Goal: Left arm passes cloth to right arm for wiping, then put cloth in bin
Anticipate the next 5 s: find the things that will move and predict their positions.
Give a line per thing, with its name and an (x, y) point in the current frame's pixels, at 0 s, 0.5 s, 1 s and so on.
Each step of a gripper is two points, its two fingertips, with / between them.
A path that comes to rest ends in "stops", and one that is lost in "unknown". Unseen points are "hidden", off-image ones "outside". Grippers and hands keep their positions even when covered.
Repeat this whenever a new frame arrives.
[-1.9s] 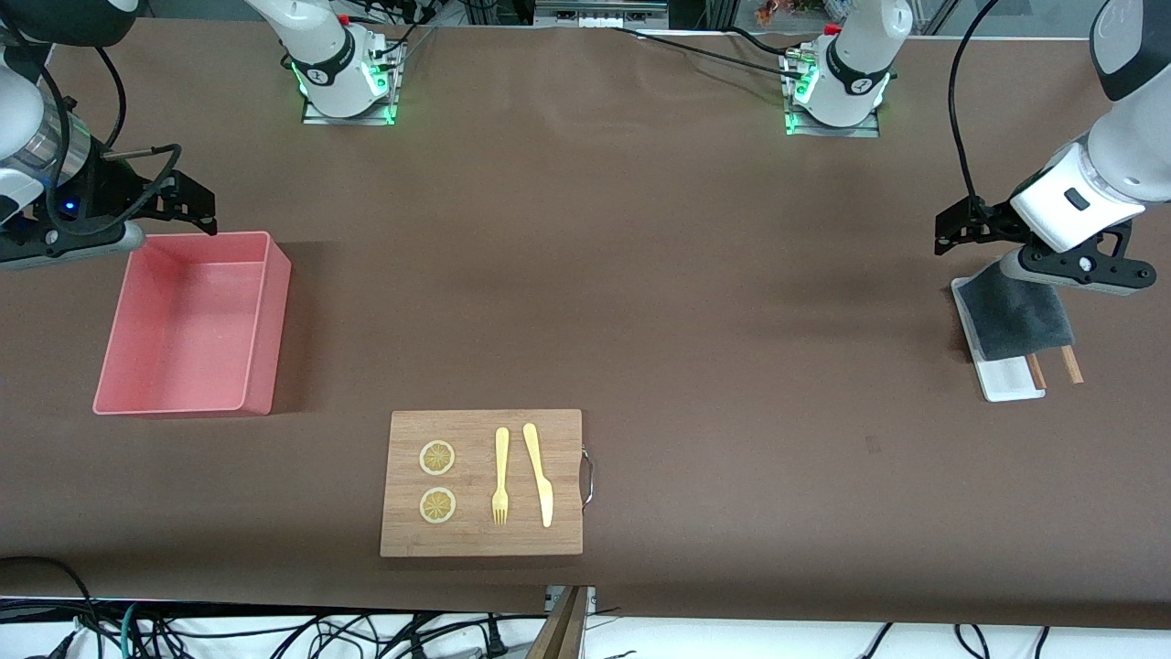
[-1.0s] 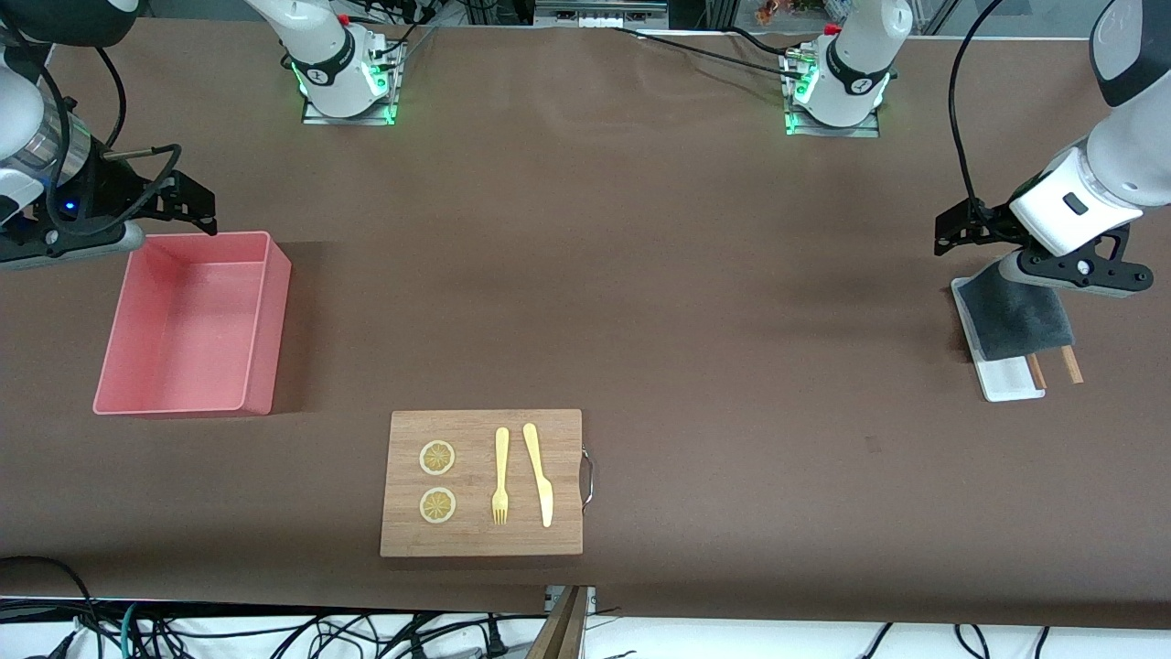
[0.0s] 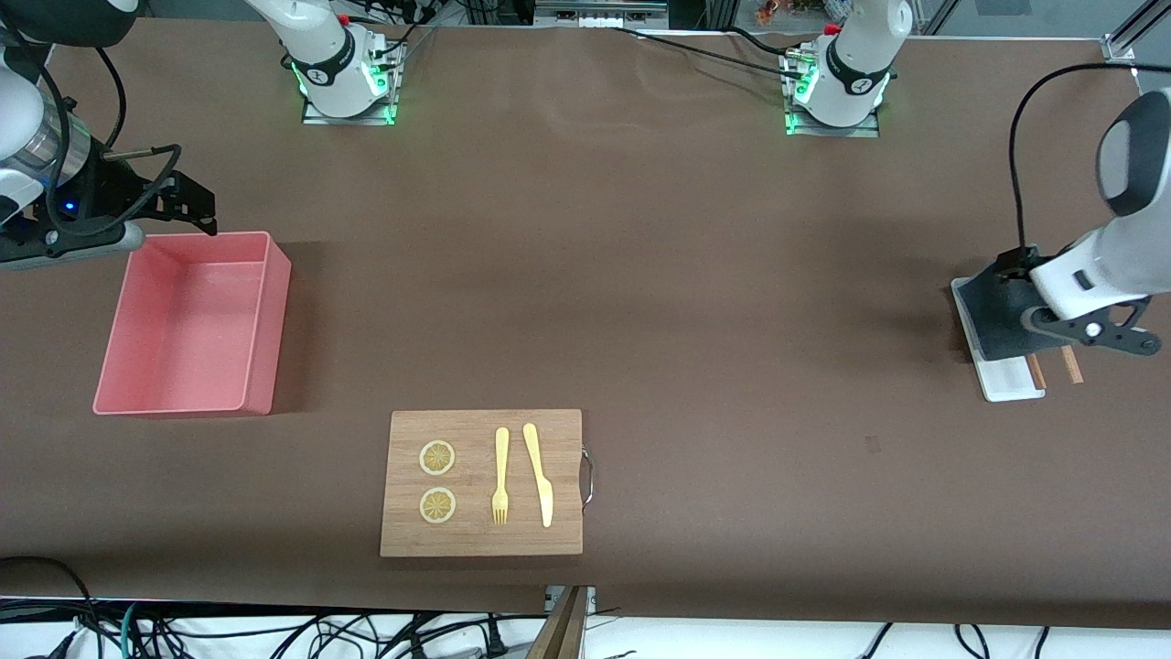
robot's left gripper: (1006, 278)/(1077, 295) (966, 313)/(1030, 321) (943, 299)/(1000, 294) (931, 294)/(981, 286) (937, 287)/(981, 279) (951, 286)/(986, 280) (948, 285)/(983, 279) (956, 284)/(974, 281) (964, 283)/(965, 282) (956, 291)/(956, 291) (946, 290)/(947, 290)
robot's right gripper: (137, 242)/(210, 229) (137, 242)/(210, 230) (137, 242)/(210, 230) (137, 242)/(209, 230) (98, 220)/(177, 208) (111, 207)/(192, 191) (137, 206)/(210, 174) (204, 264)/(252, 211) (279, 285)/(304, 224) (334, 300)/(341, 238) (382, 299)/(377, 240)

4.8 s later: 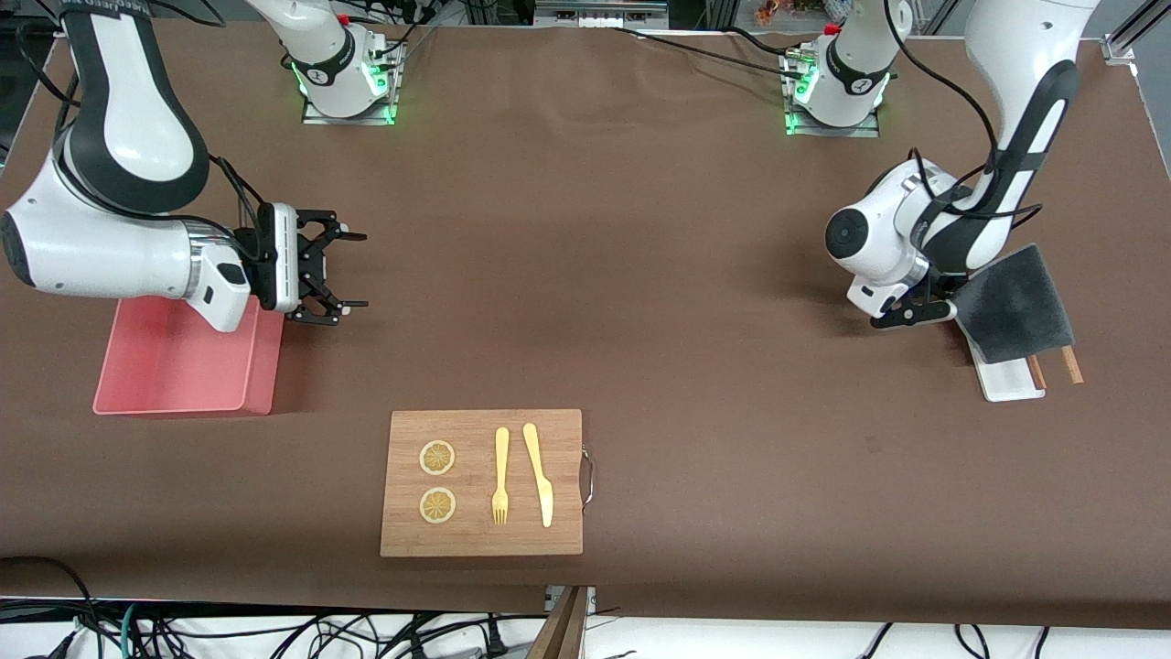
grey and pink cloth: (1014, 306) (1016, 302) (898, 289) (824, 273) (679, 240) (578, 218) (585, 216) (580, 212) (571, 211) (551, 220) (527, 229)
robot's left gripper: (946, 292)/(947, 292) (945, 288)/(946, 288) (953, 257)/(954, 257) (854, 212)/(855, 212) (683, 145)/(684, 145) (566, 139)/(567, 139) (550, 129)/(551, 129) (549, 128)/(549, 128) (549, 129)/(549, 129) (540, 134)/(574, 139) (633, 182)/(699, 179)
robot's right gripper: (365, 301)/(364, 241) (406, 291)/(396, 234) (437, 262)/(421, 206) (452, 244)/(435, 190) (497, 243)/(483, 186) (530, 248)/(520, 188) (541, 251)/(534, 190) (554, 248)/(551, 201) (562, 229)/(562, 226) (559, 223)/(559, 221) (514, 217)/(514, 215)

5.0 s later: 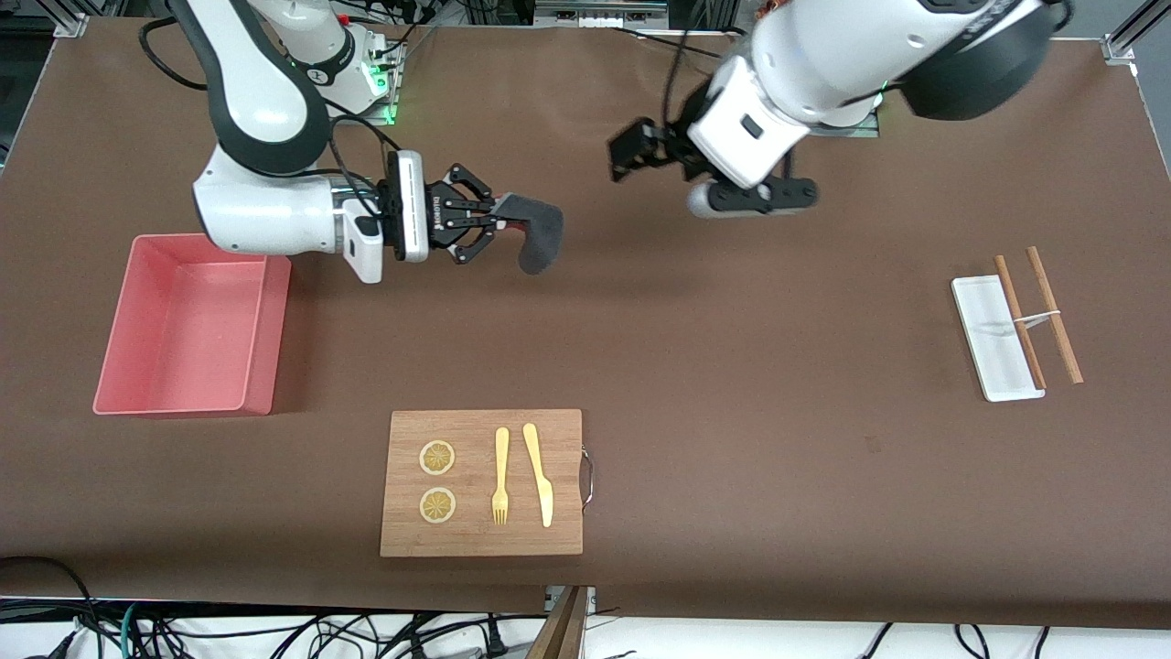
grey and pink cloth: (532, 229) (476, 235) (419, 242) (362, 249) (348, 257) (336, 266) (345, 285) (356, 304) (369, 321) (392, 323) (416, 326)
robot's left gripper: (616, 174)/(682, 173) (780, 233)/(850, 239) (914, 230)/(985, 235) stops
robot's right gripper: (520, 216)/(520, 214) (451, 227)/(451, 225) (384, 243)/(385, 241) (335, 246)/(337, 245) (309, 246)/(311, 245) (301, 249)/(304, 249) (321, 276)/(323, 276) (335, 297)/(337, 297) (336, 322)/(337, 322) (341, 330)/(343, 330) (401, 325)/(403, 326)

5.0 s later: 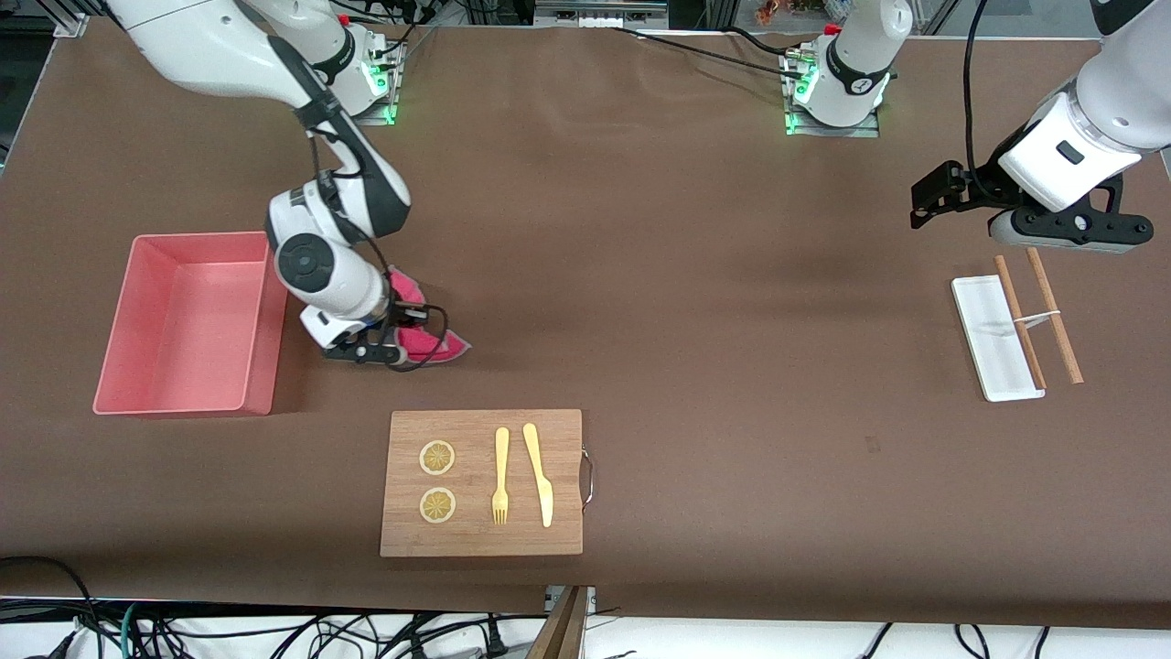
grey and pink cloth: (417, 326) (473, 313) (502, 306) (443, 314) (361, 315) (296, 305) (227, 284) (213, 292) (220, 312) (225, 326) (225, 326)
robot's right gripper: (405, 325)/(407, 325) (474, 302)/(476, 303) (484, 290)/(485, 290) (413, 305)/(415, 305) (324, 312)/(325, 312) (268, 289)/(270, 289) (188, 261)/(190, 261) (140, 275)/(143, 274) (156, 295)/(171, 292) (130, 304)/(187, 293) (169, 285)/(234, 274)

